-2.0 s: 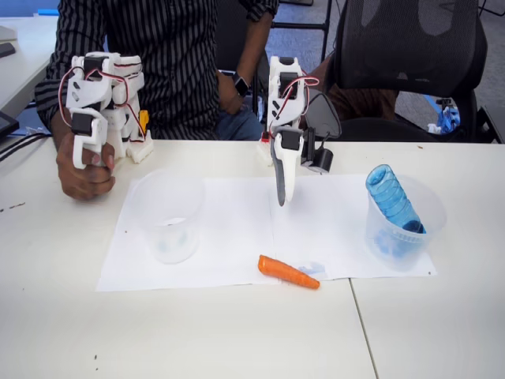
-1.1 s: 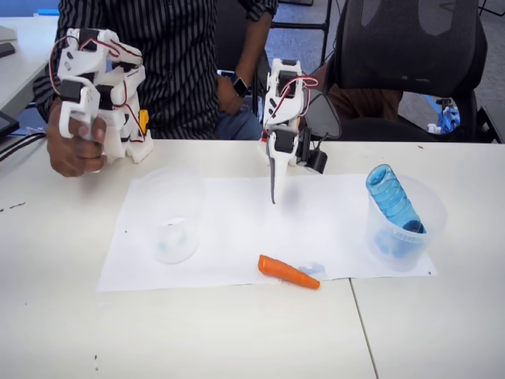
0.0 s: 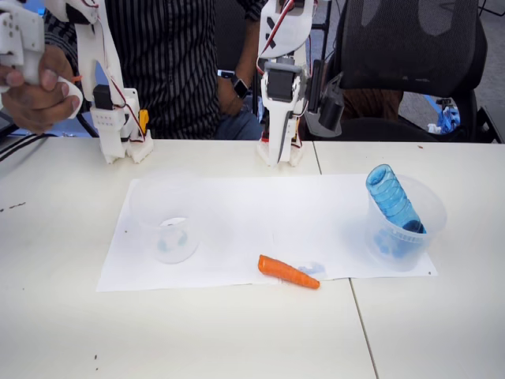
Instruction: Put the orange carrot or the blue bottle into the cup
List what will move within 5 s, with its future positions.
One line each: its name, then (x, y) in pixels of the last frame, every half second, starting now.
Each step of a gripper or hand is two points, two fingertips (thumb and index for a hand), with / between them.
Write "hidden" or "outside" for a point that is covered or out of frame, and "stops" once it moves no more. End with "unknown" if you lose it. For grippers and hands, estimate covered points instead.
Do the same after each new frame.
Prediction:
orange carrot: (287, 272) (287, 272) (287, 272) (287, 272) (287, 272) (287, 272) (287, 272) (287, 272) (288, 266) (289, 252) (290, 239)
robot gripper: (272, 164)/(277, 164) (294, 218)/(297, 197) (291, 247)/(294, 223) (280, 255)/(284, 231) (268, 264)/(273, 238) (267, 274)/(272, 248) (266, 283)/(271, 258) (270, 288)/(275, 262) (273, 284)/(277, 258) (274, 267)/(278, 245) (275, 249)/(279, 232)
hand on the left: (49, 84)/(16, 79) (70, 118)/(30, 114) (69, 151)/(33, 152) (64, 171)/(29, 177) (60, 192)/(24, 201) (60, 203)/(25, 215) (61, 213)/(25, 228) (65, 216)/(31, 232) (66, 205)/(33, 218) (60, 174)/(30, 180) (54, 142)/(26, 141)

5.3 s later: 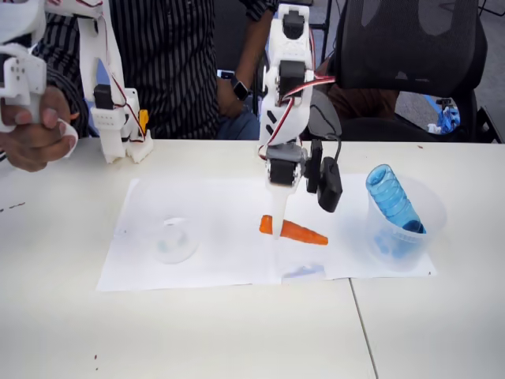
orange carrot: (291, 231) (254, 201) (218, 171) (187, 156) (173, 161) (171, 165) (170, 167) (165, 203) (163, 227) stops
robot gripper: (276, 238)/(280, 223) (237, 204)/(245, 193) (198, 170)/(210, 162) (167, 153)/(181, 147) (154, 158)/(169, 154) (152, 162)/(168, 157) (150, 164)/(167, 159) (142, 168)/(166, 164) (139, 170)/(165, 165) (148, 163)/(166, 160) (176, 144)/(186, 144)

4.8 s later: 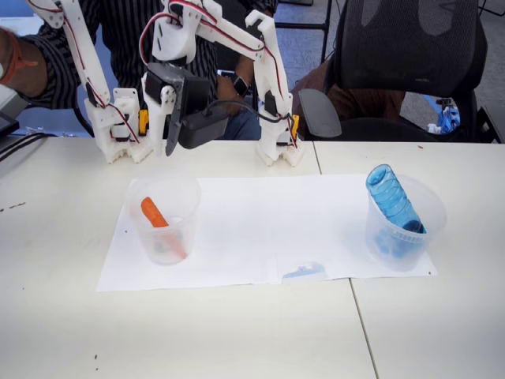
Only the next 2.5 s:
robot gripper: (158, 156)/(168, 156) (204, 127)/(212, 128) (250, 98)/(256, 100) (267, 121)/(270, 124) (277, 158)/(277, 160) (286, 194)/(284, 196)
hand on the left: outside outside (70, 32)/(50, 8) (84, 64)/(66, 45) (101, 104)/(86, 92) (119, 144)/(106, 139)
hand on the right: (217, 99)/(223, 112) (217, 99)/(223, 111) (217, 98)/(223, 111) (184, 85)/(185, 92) (142, 70)/(137, 70) (100, 54)/(89, 47)

